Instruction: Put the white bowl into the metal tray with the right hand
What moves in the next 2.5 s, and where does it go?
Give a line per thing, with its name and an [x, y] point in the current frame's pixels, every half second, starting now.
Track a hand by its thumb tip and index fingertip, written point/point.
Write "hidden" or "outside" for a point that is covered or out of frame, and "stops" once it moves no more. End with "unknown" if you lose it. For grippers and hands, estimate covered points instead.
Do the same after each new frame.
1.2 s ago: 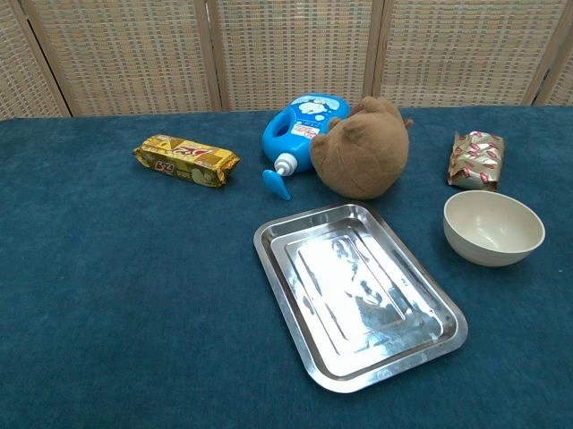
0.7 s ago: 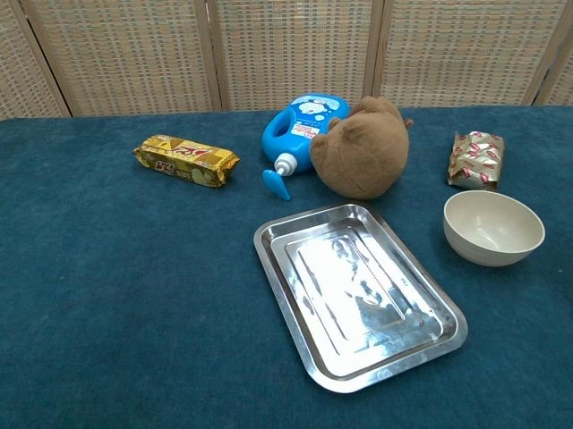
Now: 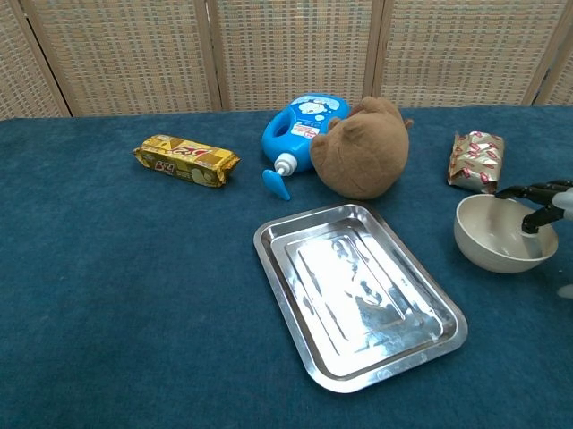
white bowl: [505, 233] [501, 223] [406, 236] [343, 263] [350, 266] [350, 266]
right robot hand: [560, 292]/[535, 255] [527, 261]/[532, 247] [444, 270]/[445, 259] [395, 282]/[375, 261] [459, 234]/[392, 161] [550, 110]/[571, 45]

